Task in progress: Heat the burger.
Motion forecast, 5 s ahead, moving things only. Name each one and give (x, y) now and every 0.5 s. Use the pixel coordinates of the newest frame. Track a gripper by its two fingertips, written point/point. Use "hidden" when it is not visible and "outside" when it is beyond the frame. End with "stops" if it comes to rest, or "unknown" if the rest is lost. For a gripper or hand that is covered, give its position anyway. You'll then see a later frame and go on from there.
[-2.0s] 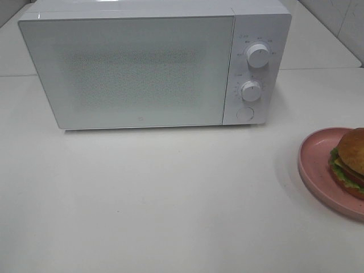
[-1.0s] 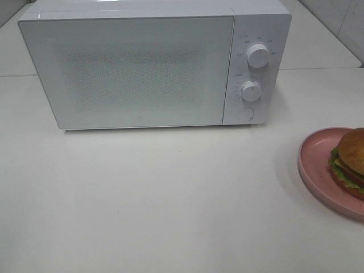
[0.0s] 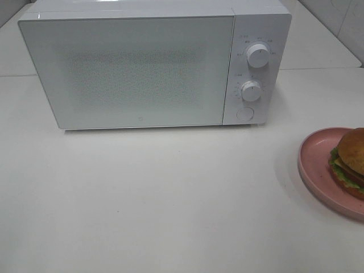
right gripper: outside outside (286, 118)/(286, 82) (271, 128)/(271, 95) (250, 135)/(248, 114) (243, 130)/(244, 114) (230, 128)/(231, 114) (219, 121)/(222, 113) (223, 113)/(225, 109) (229, 112)/(231, 110) (239, 114)/(241, 112)

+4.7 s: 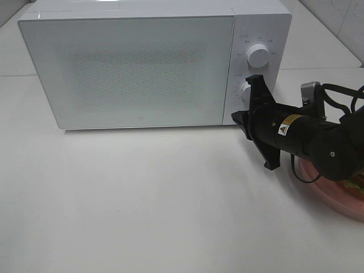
white microwave door: (132, 73) (132, 73) (132, 73) (132, 73) (132, 73) (125, 100) (94, 123) (81, 130) stops
right gripper: (231, 116)/(233, 114) (245, 113)/(246, 111) (240, 118)/(242, 115) (237, 115)/(239, 113) (237, 115)/(238, 113) (236, 115)/(238, 113) (237, 115)/(239, 113) (217, 109)/(219, 106) (207, 115)/(209, 108) (225, 128)/(222, 117) (262, 141)/(264, 122)

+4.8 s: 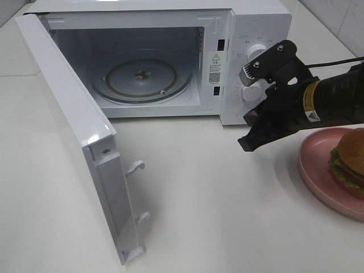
right gripper: (250, 132)/(245, 117) (279, 156)/(292, 131) (291, 169)/(324, 145) (293, 177)/(324, 155) (295, 185)/(324, 166) (297, 192)/(324, 176) (299, 188)/(320, 176) (297, 187)/(317, 175) (296, 186)/(315, 176) (299, 188)/(313, 179) (305, 186)/(315, 178)

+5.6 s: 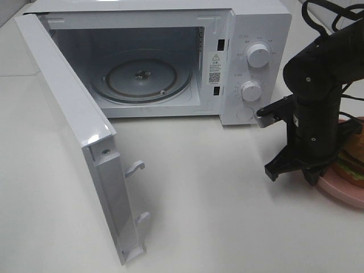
pink plate: (357, 162) (327, 160) (297, 157) (267, 155) (248, 156) (227, 149) (201, 133) (180, 122) (161, 112) (143, 101) (139, 92)
burger: (361, 154) (332, 149) (303, 144) (274, 139) (255, 138) (230, 130) (203, 115) (182, 104) (162, 95) (144, 84) (140, 75)
right gripper: (312, 185)/(318, 178) (297, 187)/(303, 179) (282, 189)/(287, 180) (267, 191)/(271, 181) (258, 191)/(261, 180) (248, 182)/(251, 172) (230, 163)/(233, 153) (211, 149)/(213, 139) (192, 136)/(194, 127) (172, 123)/(174, 114) (158, 112)/(161, 104)

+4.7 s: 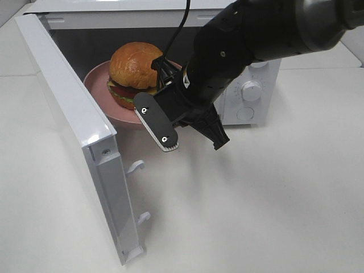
pink plate: (136, 93) (142, 86) (149, 79) (152, 78) stops
burger: (138, 76) (143, 70) (150, 64) (153, 64) stops
right gripper: (162, 114)/(164, 106) (156, 107)/(159, 99) (155, 102)/(158, 95) (154, 102)/(160, 93) (151, 106)/(164, 92) (147, 115)/(174, 91) (152, 111)/(182, 89) (161, 132)/(193, 114) (167, 125)/(204, 111) (265, 104)/(304, 93) (324, 90)/(363, 81)

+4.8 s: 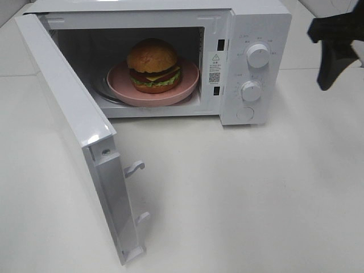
white microwave door: (81, 130) (81, 130) (81, 130) (81, 130) (81, 130) (81, 130) (81, 130) (87, 126) (98, 121) (108, 115) (129, 93)
left gripper: outside outside outside outside outside outside outside outside outside (63, 80)/(60, 75) (83, 68)/(81, 63)

